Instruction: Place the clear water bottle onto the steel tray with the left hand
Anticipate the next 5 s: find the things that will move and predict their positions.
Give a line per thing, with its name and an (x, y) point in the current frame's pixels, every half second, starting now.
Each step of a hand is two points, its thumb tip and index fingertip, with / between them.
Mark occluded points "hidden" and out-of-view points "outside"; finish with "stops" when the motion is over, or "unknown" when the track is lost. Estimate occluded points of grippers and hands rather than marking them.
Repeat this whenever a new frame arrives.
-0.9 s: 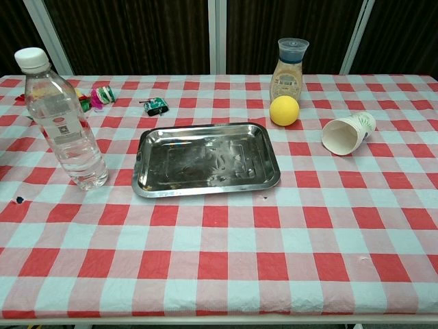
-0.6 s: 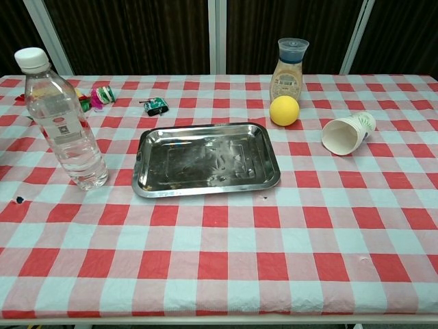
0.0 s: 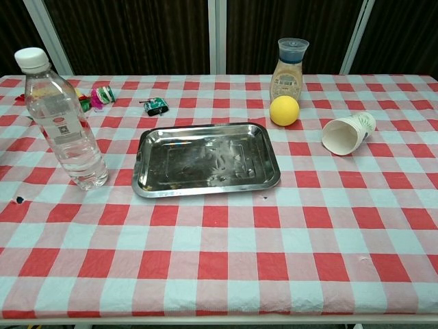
clear water bottle with white cap: (64, 123) (64, 123) (64, 123) (64, 123) (64, 121) (71, 43) (72, 8) (66, 43) (77, 12) (86, 11) (149, 60)
left robot hand: outside (34, 153)/(21, 100) (66, 141)/(42, 88) (85, 145)/(60, 100) (93, 119)/(70, 92) outside outside (98, 35)/(74, 11) (108, 0)/(82, 0) outside (183, 55)/(157, 25)

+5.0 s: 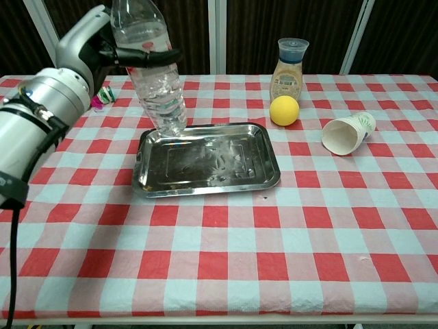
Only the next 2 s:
clear water bottle with white cap: (149, 60) (165, 98) (175, 114) stops
left robot hand: (183, 55)/(157, 25) (198, 97)/(174, 65) (206, 114)/(187, 73) (207, 84)/(185, 28) outside

